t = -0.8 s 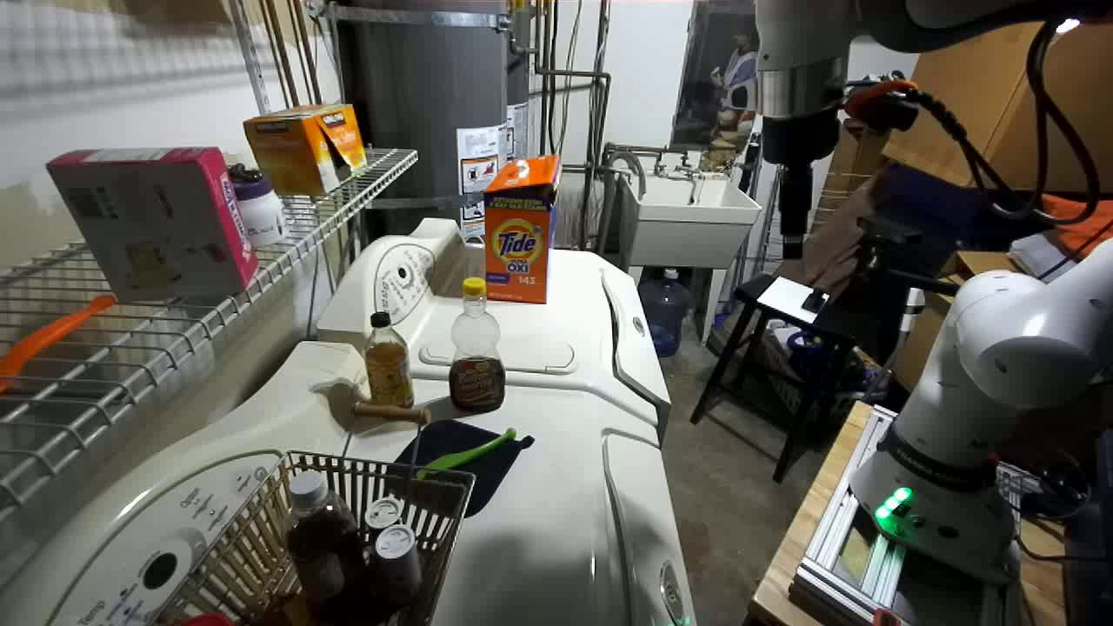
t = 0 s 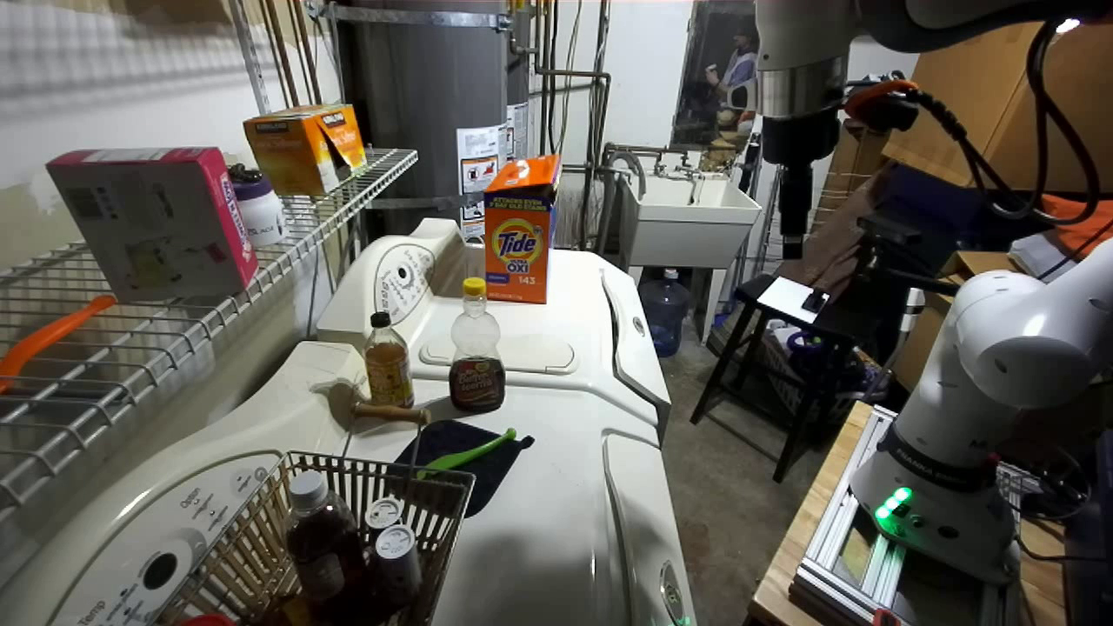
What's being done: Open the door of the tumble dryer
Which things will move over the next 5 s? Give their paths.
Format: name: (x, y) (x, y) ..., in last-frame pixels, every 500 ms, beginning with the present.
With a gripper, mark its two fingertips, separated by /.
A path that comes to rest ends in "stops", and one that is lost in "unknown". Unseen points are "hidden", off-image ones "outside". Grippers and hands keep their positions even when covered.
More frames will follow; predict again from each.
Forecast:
gripper: (795, 228)/(792, 257) (786, 240)/(769, 267) (758, 276)/(721, 294) (736, 294)/(696, 305) (734, 301)/(693, 311) (724, 302)/(683, 310) (698, 326)/(659, 329) (684, 339)/(646, 341) (659, 348)/(621, 350) (650, 359)/(612, 361) (658, 369)/(620, 375)

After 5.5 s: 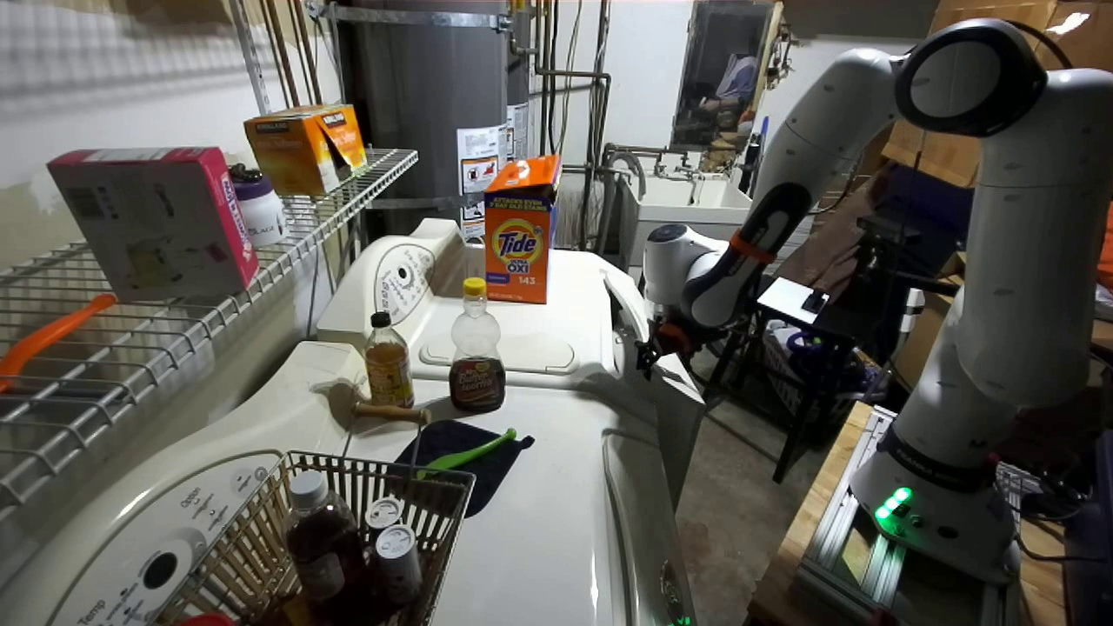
white tumble dryer door: (661, 376) (683, 382) (701, 381) (709, 376) (716, 371) (718, 365) (718, 359) (717, 357) (716, 354) stops
gripper: (684, 367)/(649, 377) (726, 361)/(694, 375) (760, 360)/(737, 380) (779, 342)/(764, 367) (782, 341)/(767, 366) (781, 338)/(761, 360) (797, 343)/(770, 359) (817, 337)/(785, 349) (813, 322)/(780, 331) (797, 328)/(766, 337) (758, 345)/(728, 354)

